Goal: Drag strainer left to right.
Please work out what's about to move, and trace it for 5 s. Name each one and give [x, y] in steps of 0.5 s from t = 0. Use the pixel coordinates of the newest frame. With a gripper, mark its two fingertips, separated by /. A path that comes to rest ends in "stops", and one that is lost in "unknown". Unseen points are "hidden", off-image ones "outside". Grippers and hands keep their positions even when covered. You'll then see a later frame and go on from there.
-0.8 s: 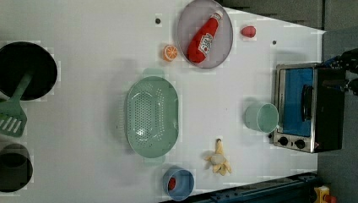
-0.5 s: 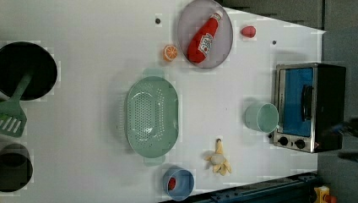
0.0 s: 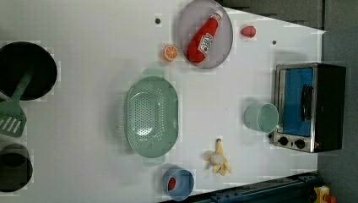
green oval strainer: [150, 117] [150, 117] [150, 117] [150, 117] [150, 117] [150, 117] [155, 115] [163, 112] [177, 111] [191, 109] [205, 109]
black robot gripper: outside [232, 118]/[251, 147] [174, 116]/[188, 146] [156, 109]/[164, 138] [150, 101]/[155, 128] [148, 99]/[153, 127] [158, 97]/[161, 124] [170, 95]/[172, 120] [184, 93]/[186, 118] [197, 92]/[200, 116] [210, 93]/[213, 116]

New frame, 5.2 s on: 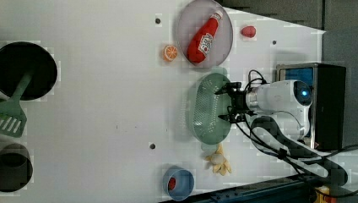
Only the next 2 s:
green oval strainer: [210, 109] [223, 111] [232, 109] [238, 108] [238, 108]
black robot gripper: [215, 93]/[218, 116] [228, 95]/[231, 117] [238, 92]/[240, 115] [247, 93]/[250, 115] [250, 97]/[259, 119]

